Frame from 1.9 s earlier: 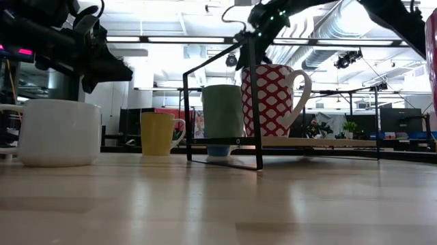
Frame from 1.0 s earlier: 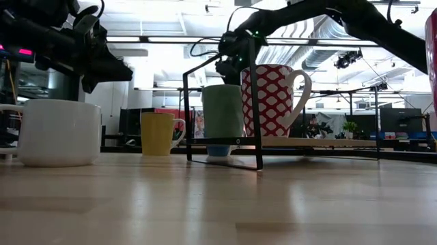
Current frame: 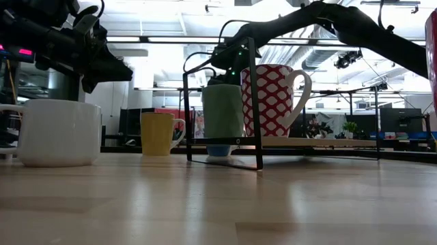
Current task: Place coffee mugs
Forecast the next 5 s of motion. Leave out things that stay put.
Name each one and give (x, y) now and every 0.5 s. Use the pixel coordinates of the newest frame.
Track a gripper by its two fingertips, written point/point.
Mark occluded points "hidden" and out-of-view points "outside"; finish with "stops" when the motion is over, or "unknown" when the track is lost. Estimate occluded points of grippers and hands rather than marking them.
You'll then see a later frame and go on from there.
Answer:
blue mug with white handle: (221, 134) (221, 134) (219, 134) (217, 133) (224, 117) (245, 79) (269, 60) (293, 76) (300, 87) (304, 92) (307, 97)
robot's right gripper: (224, 118)/(229, 119) (225, 125)/(230, 126) (222, 133)/(228, 135) (223, 135)/(224, 135) (224, 120)/(224, 120) (249, 75)/(249, 75) (275, 65)/(275, 65) (300, 77)/(300, 77) (300, 92)/(300, 92) (308, 93)/(308, 93) (314, 104)/(314, 104)

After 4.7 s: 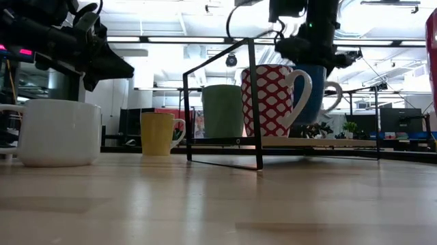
blue mug with white handle: (307, 95) (307, 98) (308, 100) (308, 103) (308, 105) stops
robot's right gripper: (312, 99)/(312, 99) (311, 104)/(311, 104) (312, 104)/(312, 104) (312, 105)/(312, 105) (313, 110)/(313, 110) (312, 110)/(312, 110) (307, 109)/(315, 110) (293, 96)/(301, 98) (296, 87)/(304, 88) (305, 89)/(313, 89) (305, 89)/(313, 89)

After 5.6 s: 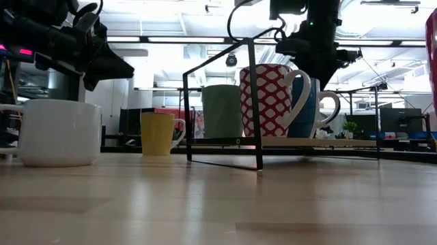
robot's left gripper: (134, 75)/(134, 71) (134, 75)/(134, 71) (134, 75)/(134, 71) (134, 75)/(134, 71) (134, 75)/(134, 71) (134, 75)/(134, 71) (134, 75)/(134, 71) (134, 75)/(134, 71) (141, 76)/(143, 72) (151, 69)/(152, 68) (162, 80)/(164, 80)
robot's right gripper: (309, 95)/(317, 96) (305, 93)/(313, 92) (304, 93)/(312, 92) (304, 93)/(312, 92) (298, 93)/(307, 93) (299, 70)/(306, 69) (294, 40)/(298, 46) (316, 7)/(312, 18) (319, 6)/(314, 17) (317, 13)/(313, 24) (316, 18)/(312, 29)

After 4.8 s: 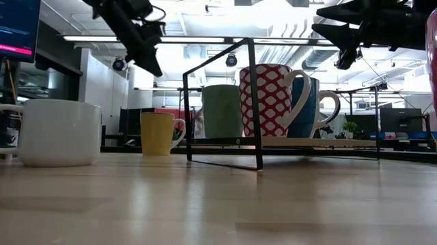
robot's left gripper: (160, 76)/(162, 75) (161, 79)/(163, 80) (164, 79)/(166, 78) (161, 89)/(164, 88) (147, 99)/(150, 98) (158, 99)/(161, 98) (158, 102)/(161, 101) (158, 109)/(161, 107) (160, 113)/(162, 113) (159, 114)/(162, 114) (156, 118)/(159, 117)
robot's right gripper: (316, 14)/(312, 26) (315, 19)/(312, 30) (315, 20)/(311, 32) (315, 21)/(311, 32) (314, 21)/(311, 33) (314, 21)/(311, 33) (314, 22)/(311, 33) (314, 26)/(310, 36) (314, 26)/(310, 37) stops

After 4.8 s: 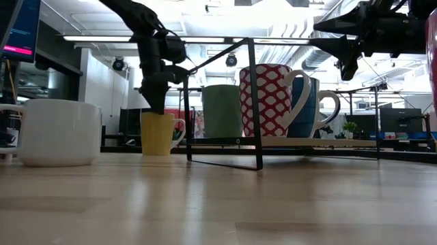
yellow mug with white handle: (159, 134) (159, 134) (159, 134) (159, 134) (159, 134) (158, 134) (158, 134) (158, 132) (163, 116) (187, 87) (206, 77)
robot's left gripper: (159, 115)/(161, 115) (157, 118)/(159, 117) (158, 118)/(161, 117) (158, 118)/(161, 117) (155, 129)/(158, 129) (160, 126)/(163, 126) (161, 126)/(164, 126) (161, 126)/(161, 126) (163, 106)/(163, 106) (190, 76)/(190, 76) (204, 63)/(204, 63)
robot's right gripper: (314, 29)/(310, 40) (314, 29)/(310, 40) (314, 29)/(310, 40) (314, 28)/(310, 40) (314, 28)/(310, 40) (314, 28)/(310, 40) (313, 35)/(310, 46) (313, 35)/(310, 46) (313, 35)/(310, 46) outside/(321, 6) outside

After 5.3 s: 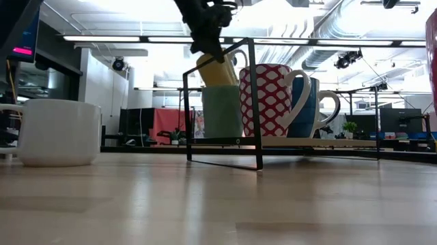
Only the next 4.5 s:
yellow mug with white handle: (221, 74) (247, 79) (252, 82) (254, 88) (253, 89) (254, 96) (255, 97) (255, 98) (256, 101) (258, 106)
robot's left gripper: (223, 63)/(223, 62) (250, 64)/(250, 64) (255, 69)/(255, 69) (258, 76)/(259, 76) (258, 76)/(258, 76) (259, 84)/(259, 84) (259, 84)/(259, 84) (258, 84)/(258, 84) (259, 87)/(259, 87) (258, 92)/(259, 91)

